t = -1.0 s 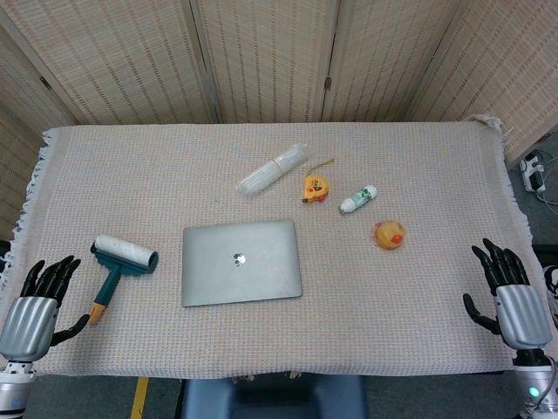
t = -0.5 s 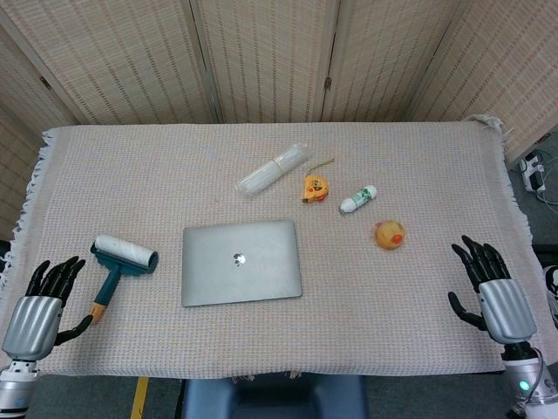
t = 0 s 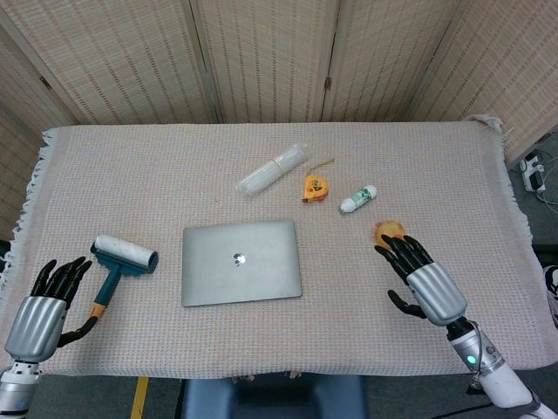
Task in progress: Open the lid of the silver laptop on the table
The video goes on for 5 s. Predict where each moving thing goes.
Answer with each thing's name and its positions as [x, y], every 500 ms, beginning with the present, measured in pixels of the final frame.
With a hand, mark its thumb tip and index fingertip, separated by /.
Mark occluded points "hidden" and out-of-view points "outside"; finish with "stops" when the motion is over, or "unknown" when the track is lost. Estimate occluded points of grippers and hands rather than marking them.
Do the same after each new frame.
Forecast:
silver laptop: [242, 263] [242, 263] [242, 263] [242, 263] [241, 262] [241, 258] [242, 255] [239, 249] [235, 244] [234, 242] [234, 240]
left robot hand: [96, 318]/[92, 261] [100, 320]/[98, 264] [99, 319]/[97, 264] [98, 318]/[93, 261] [98, 317]/[92, 260] [96, 316]/[91, 259] [96, 316]/[90, 259] [98, 316]/[92, 260] [123, 324]/[130, 273] [164, 320]/[182, 278] [187, 307]/[206, 275]
right robot hand: [390, 291]/[375, 247] [307, 309]/[278, 275] [260, 307]/[228, 278] [242, 306]/[209, 280] [235, 303]/[204, 279] [235, 299]/[204, 276] [236, 296]/[205, 271] [234, 287]/[203, 268] [227, 275]/[196, 257] [225, 266]/[193, 246] [225, 262]/[193, 242]

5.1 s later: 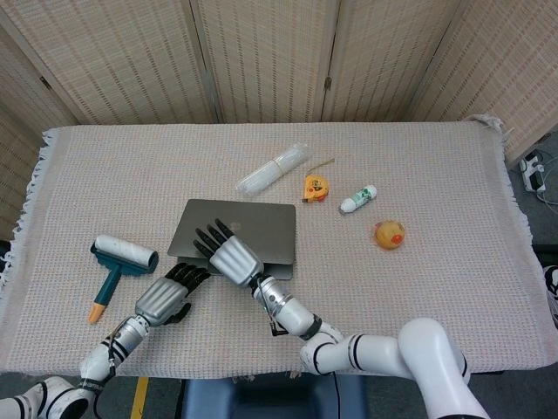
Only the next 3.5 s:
silver laptop: [234, 239] [234, 237] [234, 234] [233, 233] [234, 227] [234, 216] [235, 211] [235, 210]
left robot hand: [190, 304]/[210, 274] [188, 297]/[208, 272] [187, 295]/[207, 271] [186, 295]/[205, 271] [184, 295]/[204, 271] [184, 296]/[203, 271] [182, 296]/[202, 271] [175, 291]/[195, 263]
right robot hand: [225, 261]/[194, 242] [225, 258]/[194, 240] [234, 252]/[205, 230] [250, 223]/[222, 194] [267, 189]/[243, 157] [279, 167]/[259, 134] [290, 158]/[274, 122] [304, 166]/[289, 127]

